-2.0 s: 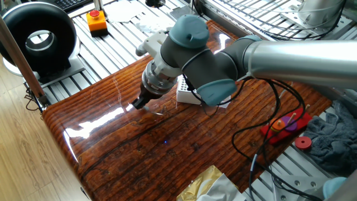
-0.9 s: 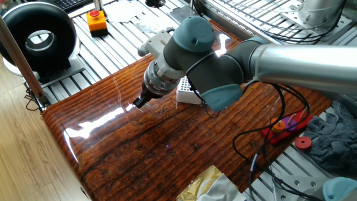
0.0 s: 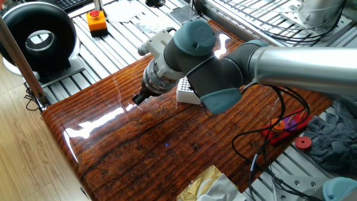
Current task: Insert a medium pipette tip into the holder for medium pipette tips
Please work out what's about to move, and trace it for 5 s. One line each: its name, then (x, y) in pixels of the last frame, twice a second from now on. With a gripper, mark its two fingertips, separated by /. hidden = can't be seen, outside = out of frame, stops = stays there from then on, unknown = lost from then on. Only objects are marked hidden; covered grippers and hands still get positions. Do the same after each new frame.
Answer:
translucent pipette tip: (142, 98) (139, 98) (136, 100) (134, 102) (135, 100) (139, 98) (141, 96) (142, 96) stops
gripper: (144, 98)/(144, 98) (140, 98)/(141, 98) (139, 99)/(139, 99) (136, 102)/(136, 102) (138, 100)/(138, 100) (141, 97)/(142, 97) (142, 96)/(142, 96) (143, 96)/(144, 96) (144, 96)/(145, 95) stops

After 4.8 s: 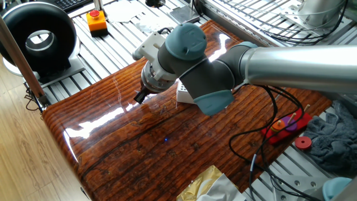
translucent pipette tip: (143, 94) (143, 93) (147, 90) (151, 87) (160, 85) (166, 83) (168, 84) (169, 85) (169, 85) (166, 86) (164, 86)
gripper: (145, 94)/(145, 94) (145, 93)/(145, 93) (147, 91)/(147, 91) (152, 87)/(153, 87) (162, 84)/(162, 84) (169, 83)/(169, 83) (176, 82)/(176, 82) (175, 83)/(176, 83) (170, 85)/(170, 85) (168, 86)/(168, 85) (166, 86)/(166, 86)

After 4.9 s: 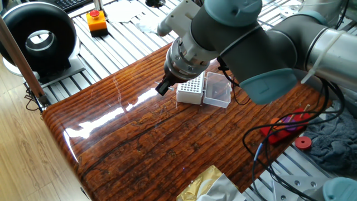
translucent pipette tip: (165, 86) (164, 87) (165, 89) (173, 100) (179, 112) (181, 123) (183, 133) (183, 137) (184, 136) (185, 133) (186, 132)
gripper: (167, 86)/(167, 86) (165, 87)/(165, 87) (165, 88)/(166, 88) (173, 98)/(173, 98) (181, 112)/(181, 112) (183, 122)/(183, 122) (184, 131)/(184, 130) (186, 137)/(186, 137) (186, 135)/(186, 135) (186, 132)/(187, 132) (187, 132)/(187, 132)

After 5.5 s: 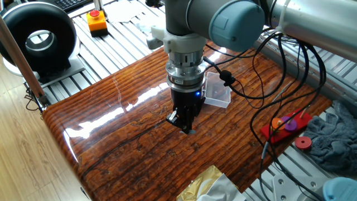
translucent pipette tip: (187, 132) (189, 133) (191, 134) (194, 134) (199, 132) (204, 131) (201, 131) (199, 130) (193, 128) (186, 124) (181, 121)
gripper: (189, 131)/(189, 131) (189, 132)/(190, 131) (191, 133)/(191, 133) (196, 133)/(196, 133) (202, 132)/(202, 132) (205, 131)/(205, 130) (206, 130)/(206, 130) (201, 130)/(201, 129) (196, 128)/(196, 128) (188, 124)/(188, 124) (183, 121)/(183, 120)

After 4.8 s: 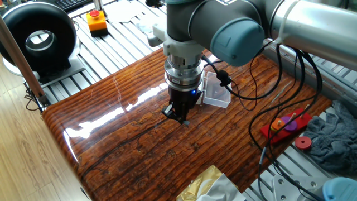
translucent pipette tip: (181, 122) (180, 120) (180, 118) (180, 111) (180, 100) (178, 92) (177, 88) (175, 88) (170, 86) (166, 85) (165, 82)
gripper: (184, 121)/(184, 121) (182, 120)/(183, 119) (182, 117)/(183, 117) (183, 109)/(183, 109) (181, 100)/(181, 100) (180, 91)/(180, 90) (178, 87)/(178, 87) (176, 87)/(176, 87) (171, 87)/(171, 86) (166, 84)/(166, 83) (166, 82)/(167, 82)

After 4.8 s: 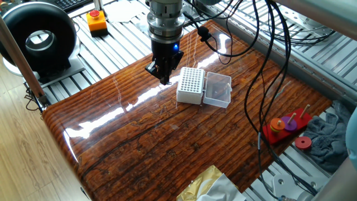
translucent pipette tip: (165, 83) (166, 79) (167, 70) (172, 62) (181, 61) (193, 65) (197, 69) (200, 69) (200, 68) stops
gripper: (166, 83)/(166, 83) (167, 81)/(167, 81) (167, 71)/(167, 71) (172, 62)/(172, 62) (181, 60)/(181, 60) (195, 66)/(195, 65) (199, 69)/(200, 69) (202, 70)/(202, 70) (202, 68)/(202, 68) stops

